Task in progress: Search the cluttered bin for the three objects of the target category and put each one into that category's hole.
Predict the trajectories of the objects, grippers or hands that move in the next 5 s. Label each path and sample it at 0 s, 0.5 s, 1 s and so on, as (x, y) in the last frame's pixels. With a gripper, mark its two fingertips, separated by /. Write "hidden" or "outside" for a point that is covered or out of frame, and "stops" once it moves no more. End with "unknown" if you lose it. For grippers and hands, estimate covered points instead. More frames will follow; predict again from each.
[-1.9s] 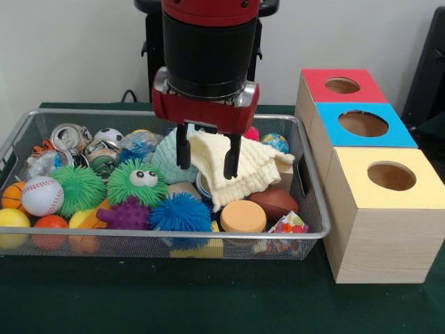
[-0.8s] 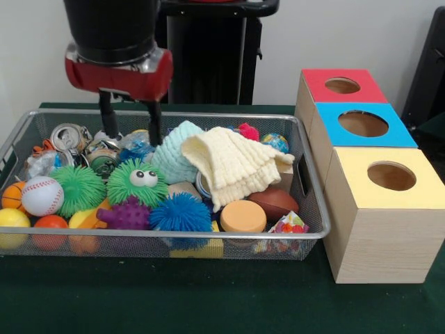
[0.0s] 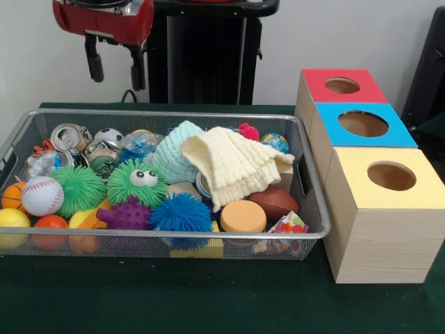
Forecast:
gripper: (126, 87)/(95, 81) (136, 97)/(105, 91) (144, 112)/(115, 107) (144, 112)/(115, 107) (144, 134)/(116, 129) (150, 158)/(124, 155) (157, 163)/(132, 160) (133, 137)/(107, 133) (72, 75)/(46, 69) (110, 53)/(86, 48) (145, 40)/(120, 35)

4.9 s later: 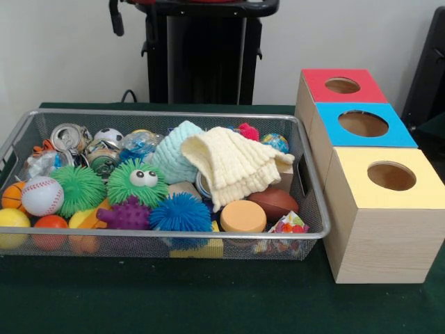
gripper: (143, 39)/(119, 35) (150, 58)/(126, 54) (153, 96)/(130, 91) (151, 102)/(128, 97) (159, 117)/(137, 112) (150, 124)/(126, 118) (124, 100)/(99, 91) (121, 94)/(96, 85) (120, 105)/(96, 97) (130, 128)/(109, 121) (142, 133)/(120, 126)

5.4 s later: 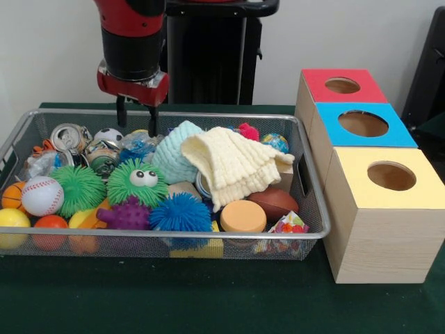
crumpled clear plastic with blue label: (138, 144) (138, 144) (133, 149) (126, 153) (127, 153) (127, 152) (131, 152) (127, 144) (125, 129) (129, 127) (126, 101)
gripper: (144, 133)/(121, 127) (154, 144)/(132, 139) (142, 166)/(121, 160) (134, 172)/(113, 166) (134, 171)/(114, 165) (131, 170)/(117, 166) (135, 171)/(120, 167) (133, 154)/(119, 150) (132, 136)/(117, 131) (136, 135)/(120, 131) (132, 112)/(116, 108)

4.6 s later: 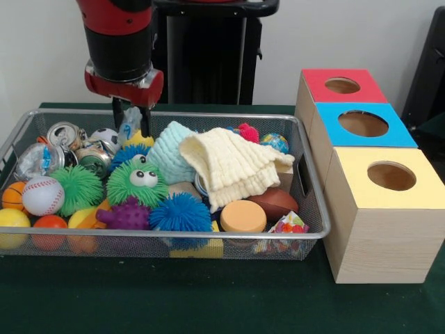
crumpled clear plastic with blue label: (129, 127) (125, 95) (127, 80) (155, 65) (181, 60) (206, 45) (235, 30) (269, 17) (259, 13) (265, 8) (277, 5)
gripper: (136, 134)/(120, 129) (132, 106)/(115, 101) (133, 91)/(116, 86) (159, 76)/(141, 72) (186, 71)/(168, 67) (196, 63)/(178, 60) (244, 41)/(225, 39) (277, 25)/(258, 23) (263, 21)/(244, 18) (270, 17)/(252, 13) (288, 12)/(269, 9)

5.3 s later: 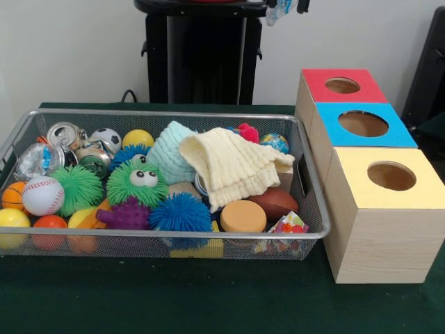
crumpled clear plastic with blue label: (282, 3) (287, 1) (333, 5) (335, 29) (315, 49) (324, 47) (345, 41) (374, 27) (372, 24) (356, 29) (372, 19)
gripper: (290, 10)/(271, 6) (298, 3)/outside outside (325, 50)/(309, 46) (318, 60)/(302, 55) (325, 59)/(309, 54) (345, 53)/(329, 49) (375, 39)/(360, 34) (376, 34)/(361, 29) (358, 40)/(344, 34) (371, 29)/(357, 22)

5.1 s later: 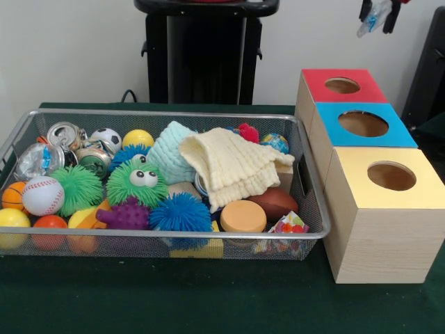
crumpled clear plastic with blue label: (375, 17) (401, 21) (418, 24) (400, 35) (347, 81) (343, 89) (372, 76) (390, 64) (381, 66) (366, 72) (366, 68)
gripper: (376, 28)/(361, 22) (402, 34)/(386, 27) (418, 36)/(401, 29) (401, 47)/(384, 40) (349, 92)/(334, 84) (344, 100)/(329, 92) (375, 89)/(359, 82) (402, 71)/(385, 64) (375, 81)/(360, 74) (367, 84)/(352, 76) (367, 81)/(352, 73)

